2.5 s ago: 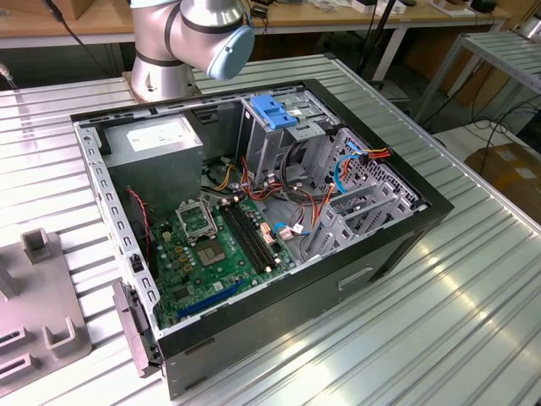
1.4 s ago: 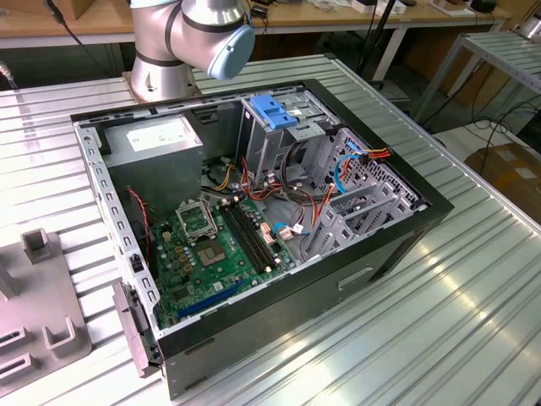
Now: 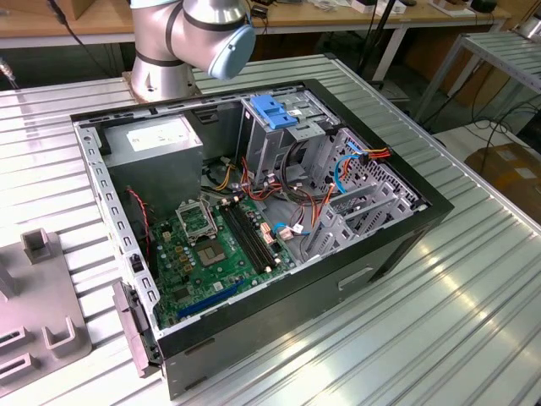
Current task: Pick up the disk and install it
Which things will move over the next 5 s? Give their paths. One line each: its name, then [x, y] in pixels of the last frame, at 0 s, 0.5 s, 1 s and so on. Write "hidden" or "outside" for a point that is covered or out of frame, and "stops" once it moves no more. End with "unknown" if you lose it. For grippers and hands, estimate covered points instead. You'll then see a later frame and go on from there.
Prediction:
hard disk in blue caddy: hidden hidden hidden hidden hidden hidden hidden [3, 85] [6, 77] [8, 68] [11, 59]

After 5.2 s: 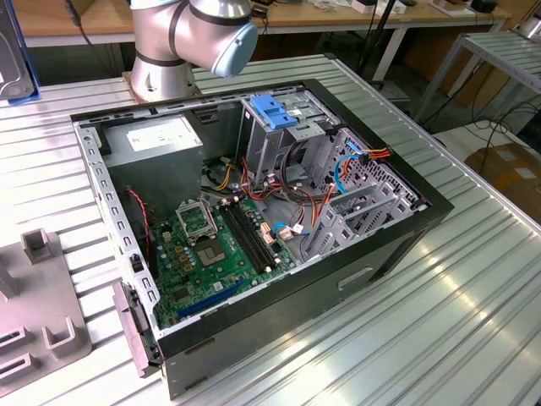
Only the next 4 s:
hard disk in blue caddy: [12, 56] [17, 52] [20, 50] [23, 48] [24, 48] [25, 47] [27, 47] stops

